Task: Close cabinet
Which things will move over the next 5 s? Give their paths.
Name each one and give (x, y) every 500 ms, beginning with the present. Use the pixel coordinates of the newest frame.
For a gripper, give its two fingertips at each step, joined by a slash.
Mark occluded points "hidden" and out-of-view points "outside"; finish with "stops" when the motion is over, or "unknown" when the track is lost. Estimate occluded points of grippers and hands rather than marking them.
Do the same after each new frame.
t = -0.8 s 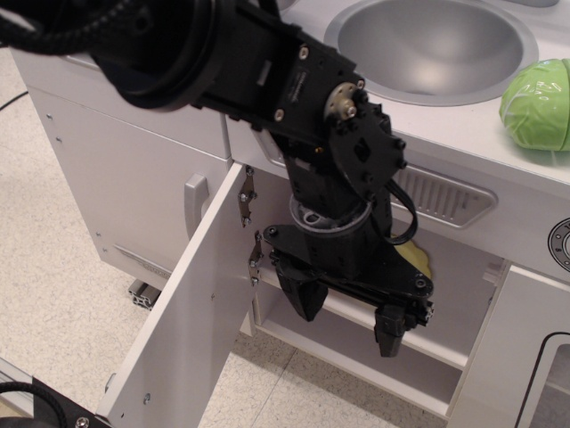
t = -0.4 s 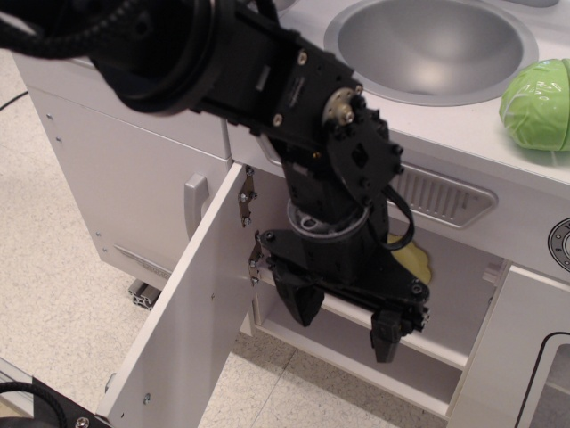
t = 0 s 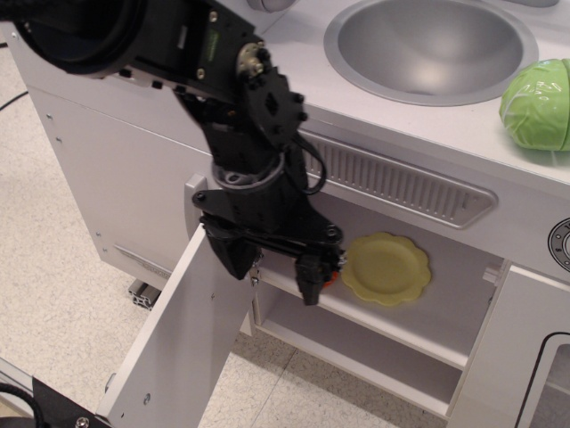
white cabinet door with gray handle: (190, 333) (193, 335) (196, 337) (252, 342) (321, 319) (321, 319) (323, 317) (335, 306) (356, 278) (359, 272) (359, 272)
black robot gripper: (240, 279)/(311, 304) (214, 279)/(284, 303) (189, 280)/(257, 302) (223, 297)/(291, 317) (308, 311)/(383, 329) (261, 333)/(328, 364) (246, 343)/(308, 378) (285, 327)/(346, 355) (330, 301)/(392, 318) (311, 325)/(375, 346) (282, 352)/(346, 381)

